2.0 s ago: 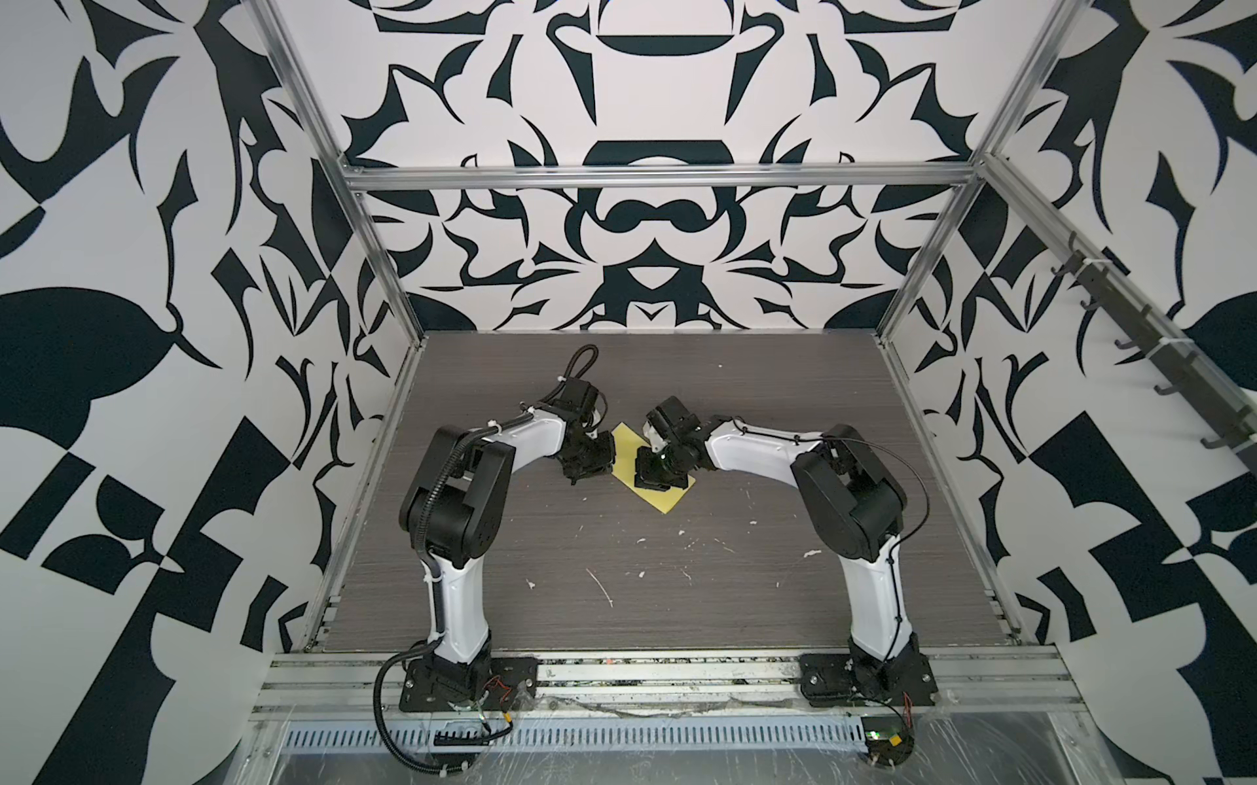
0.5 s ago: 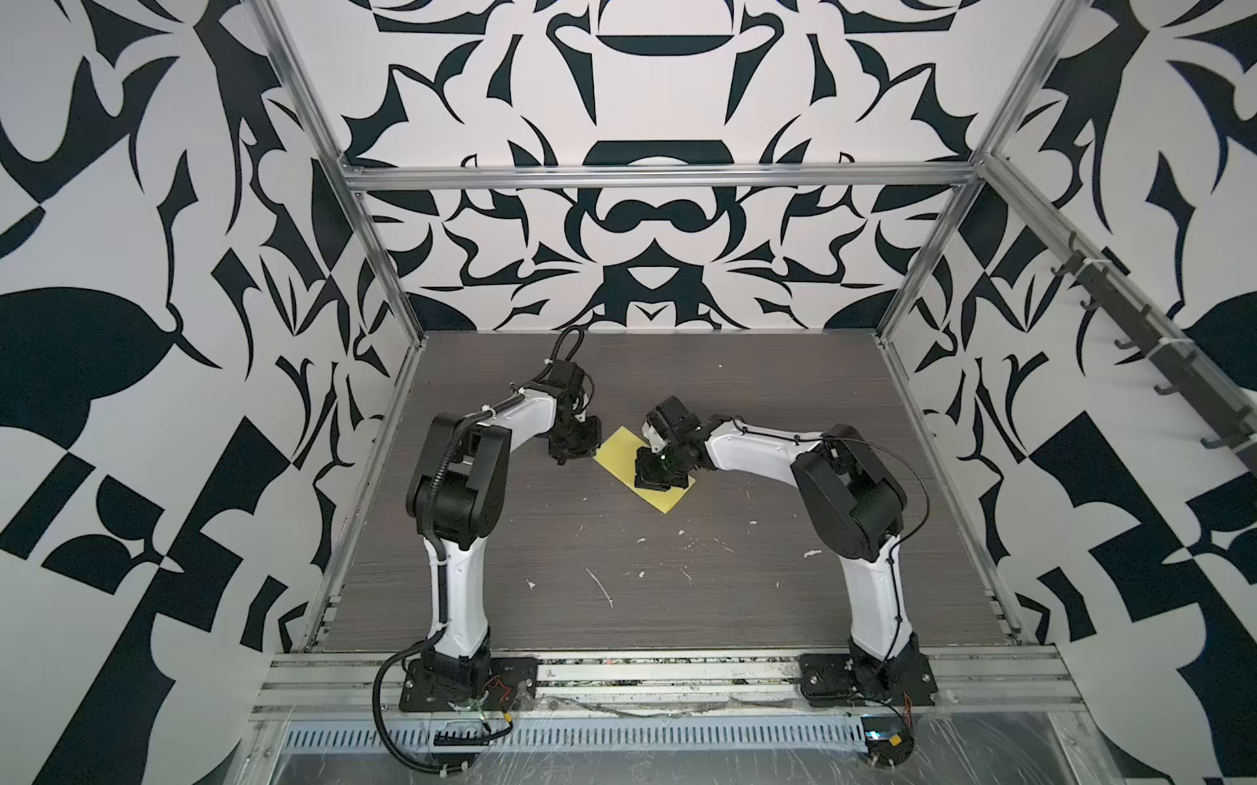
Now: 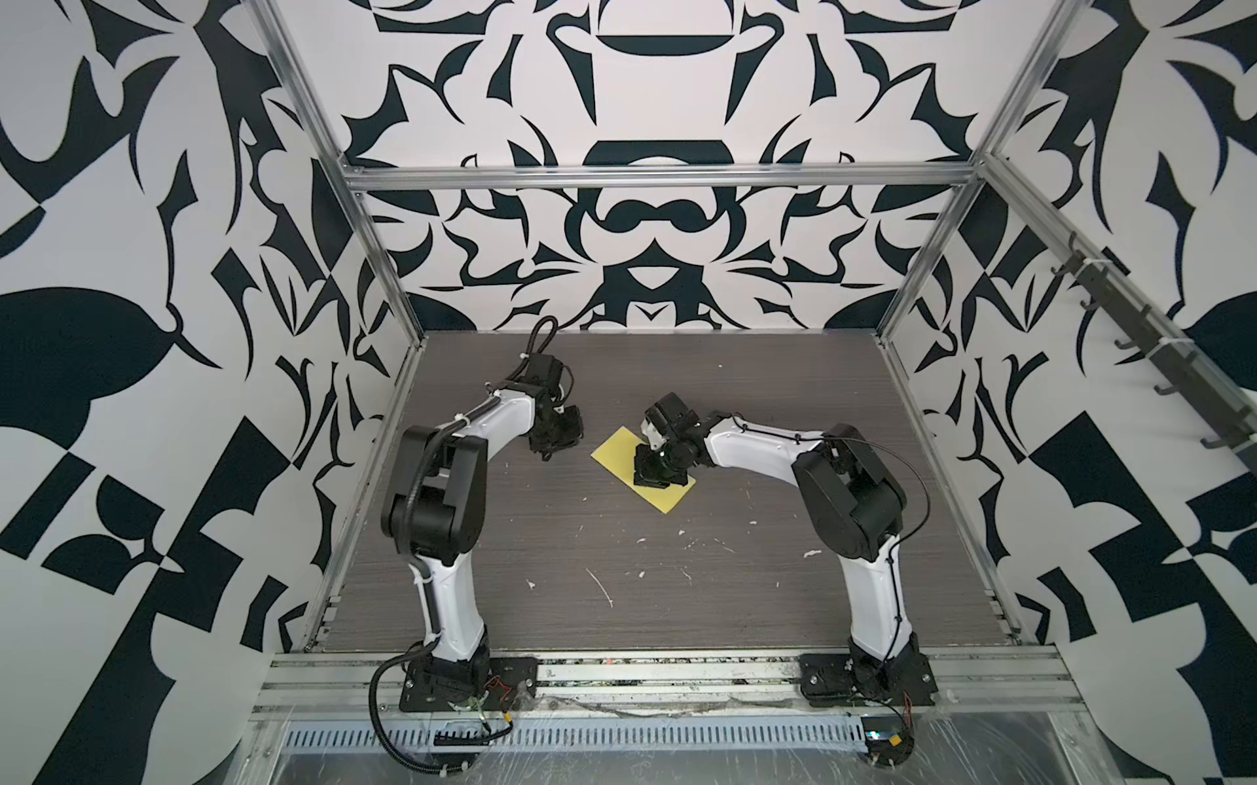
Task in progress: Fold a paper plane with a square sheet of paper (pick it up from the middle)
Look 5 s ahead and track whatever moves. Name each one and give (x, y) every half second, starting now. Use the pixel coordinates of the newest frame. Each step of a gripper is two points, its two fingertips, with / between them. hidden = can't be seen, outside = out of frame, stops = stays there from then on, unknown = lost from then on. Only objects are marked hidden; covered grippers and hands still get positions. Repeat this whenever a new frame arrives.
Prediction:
yellow folded paper: (644, 469) (645, 470) (656, 479) (678, 502) stops
robot's left gripper: (573, 443)/(579, 441) (587, 459)/(605, 447) (608, 465)/(632, 445) (644, 486)/(669, 466) (647, 493)/(671, 476) (647, 493)/(670, 476) (646, 493)/(670, 477) (647, 493)/(671, 476) (648, 491)/(671, 475) (646, 486)/(670, 472) (648, 483)/(660, 476)
robot's right gripper: (636, 481)/(636, 481) (648, 449)/(650, 449) (667, 468)/(670, 468) (687, 476)/(701, 482) (715, 510)/(733, 515) (711, 525)/(728, 531) (706, 526)/(716, 531) (710, 524)/(714, 526) (716, 527)/(716, 527) (685, 511)/(685, 511) (671, 505)/(671, 505)

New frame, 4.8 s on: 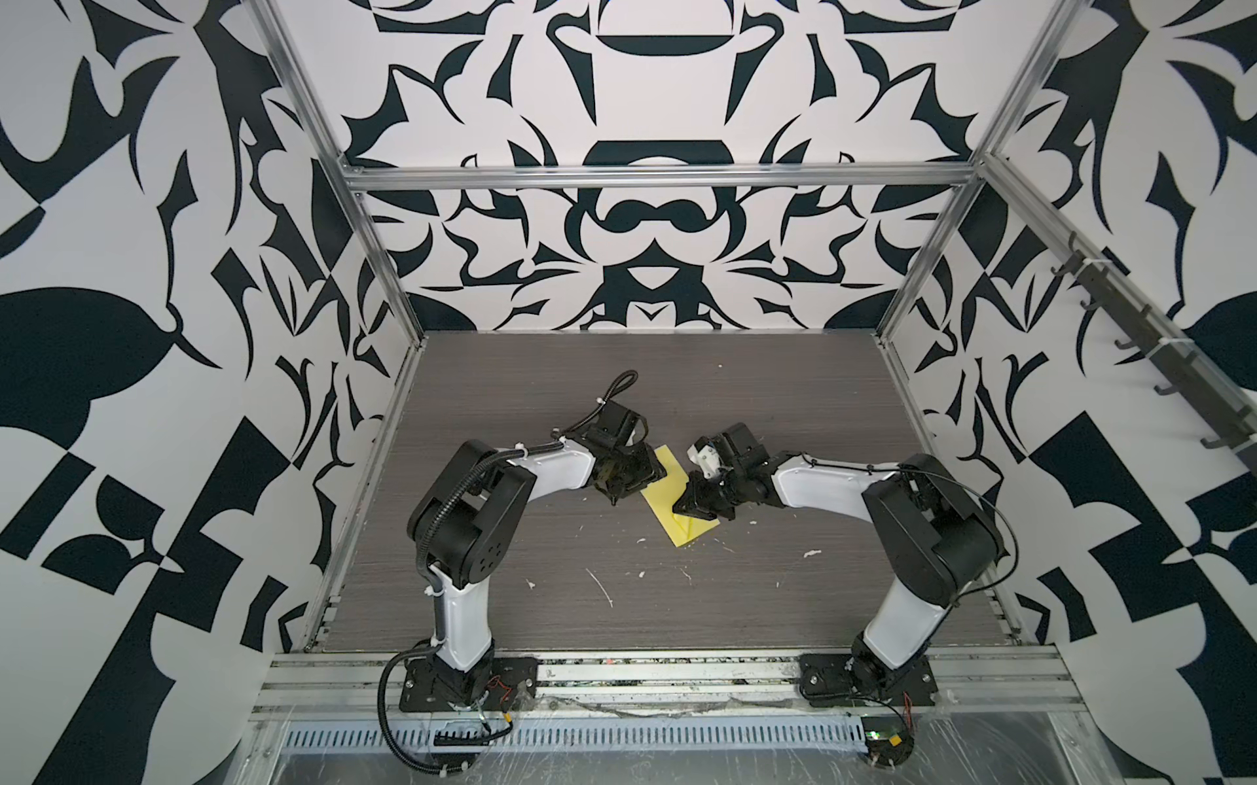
robot's left gripper: (647, 483)/(665, 473) (648, 482)/(657, 478) (648, 482)/(656, 478) (648, 482)/(656, 478) (648, 482)/(656, 478) (648, 482)/(656, 478) (648, 482)/(656, 478) (648, 482)/(656, 478) (648, 482)/(656, 478) (642, 478)/(652, 473) (631, 474)/(638, 468)

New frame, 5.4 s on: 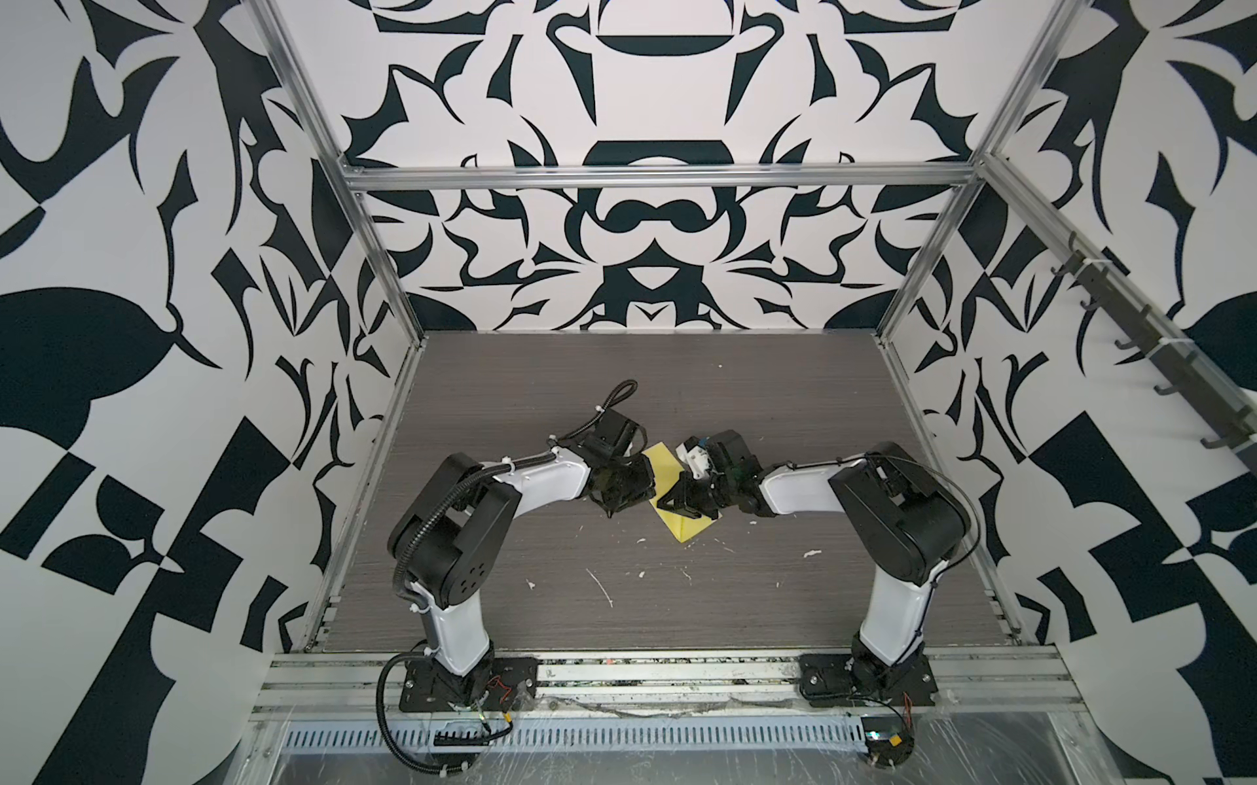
robot's right gripper: (659, 506)/(659, 506) (660, 506)/(660, 506) (659, 505)/(659, 505) (664, 507)/(664, 507) (665, 508)/(665, 508) (665, 507)/(665, 507) (673, 517)/(673, 517) (677, 528)/(677, 528) (686, 541)/(686, 541) (676, 530)/(676, 530) (687, 547)/(687, 547)

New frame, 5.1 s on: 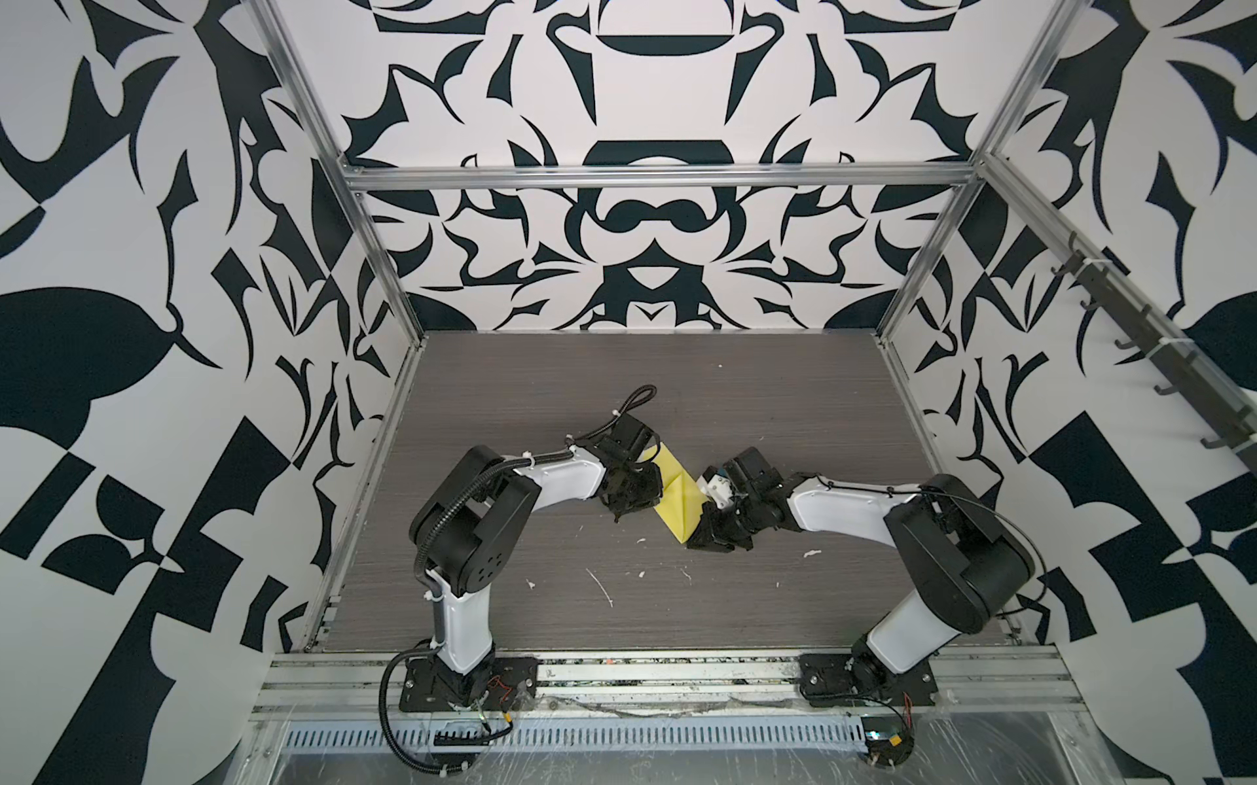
robot's left gripper: (656, 502)/(656, 502) (656, 501)/(656, 501) (656, 502)/(656, 502) (656, 501)/(656, 501) (656, 501)/(656, 501) (656, 500)/(656, 500) (654, 497)/(654, 497) (649, 487)/(654, 487) (633, 481)/(650, 475) (638, 501)/(656, 496) (668, 503)/(673, 503)
robot's right gripper: (689, 545)/(689, 545) (669, 505)/(669, 505) (686, 512)/(686, 512) (679, 490)/(679, 490) (689, 492)/(689, 492) (686, 483)/(686, 483) (685, 483)/(685, 483) (700, 472)/(700, 472) (703, 511)/(703, 511) (683, 521)/(683, 521) (682, 519)/(682, 519)

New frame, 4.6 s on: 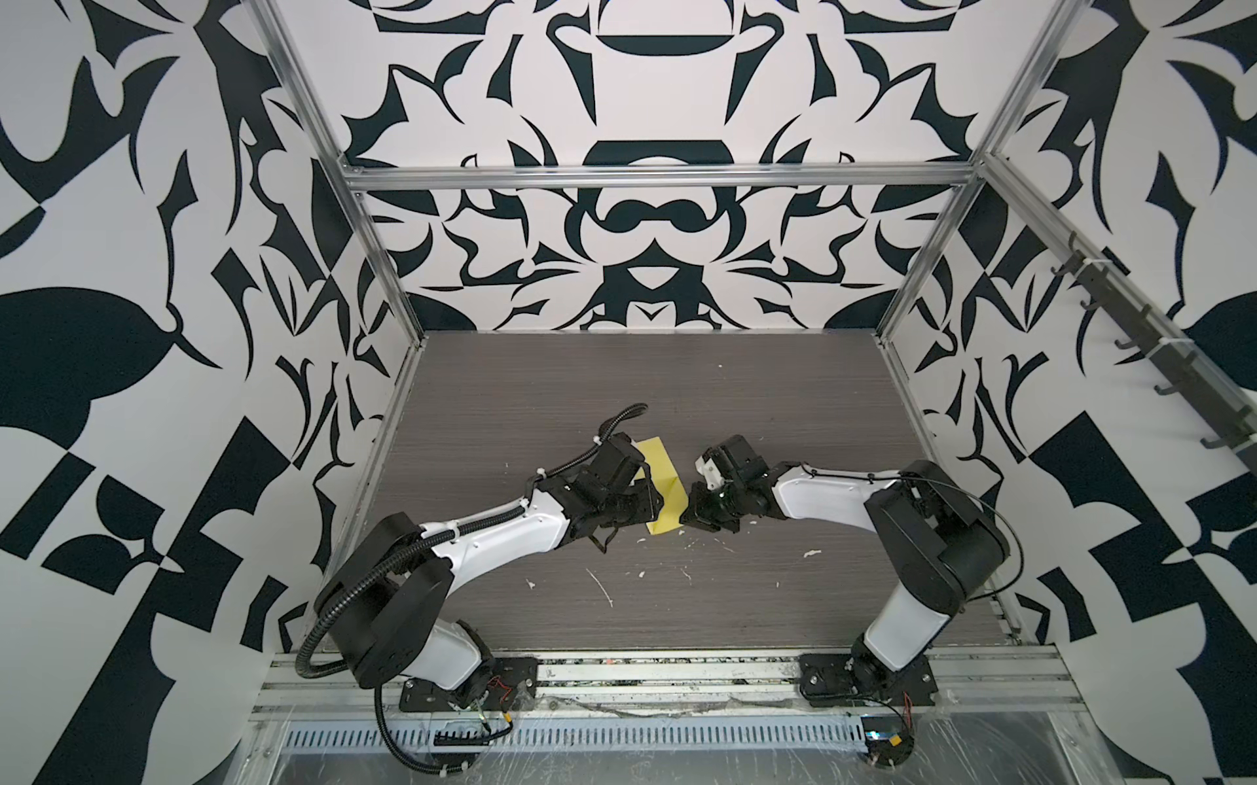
robot's left gripper: (646, 504)/(662, 501) (672, 503)/(675, 502) (661, 505)/(662, 504) (654, 510)/(655, 510) (655, 509)/(655, 509) (654, 508)/(655, 508) (664, 507)/(664, 507) (659, 516)/(659, 516) (656, 532)/(656, 532) (649, 519)/(649, 519) (656, 514)/(656, 514)
robot's right gripper: (682, 520)/(682, 520) (682, 519)/(682, 519) (683, 519)/(683, 519) (681, 518)/(681, 518) (663, 490)/(663, 490) (664, 494)/(664, 494) (666, 494)/(666, 494) stops

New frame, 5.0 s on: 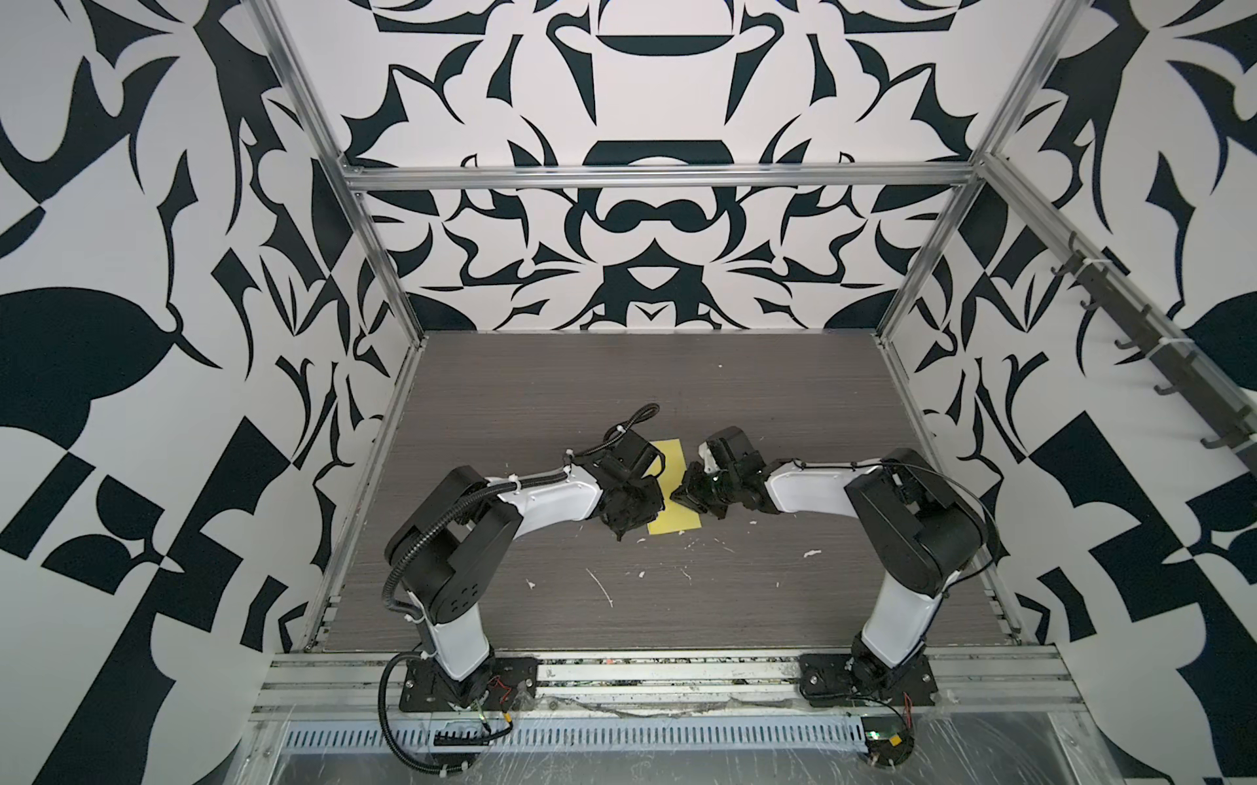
robot's right gripper: (673, 497)/(673, 497) (675, 496)/(675, 496) (668, 505)/(668, 505) (662, 513)/(662, 513) (671, 504)/(671, 504) (684, 485)/(684, 485) (706, 472)/(706, 472) (667, 508)/(667, 508) (660, 516)/(660, 516) (658, 513)/(658, 513) (682, 477)/(682, 477)

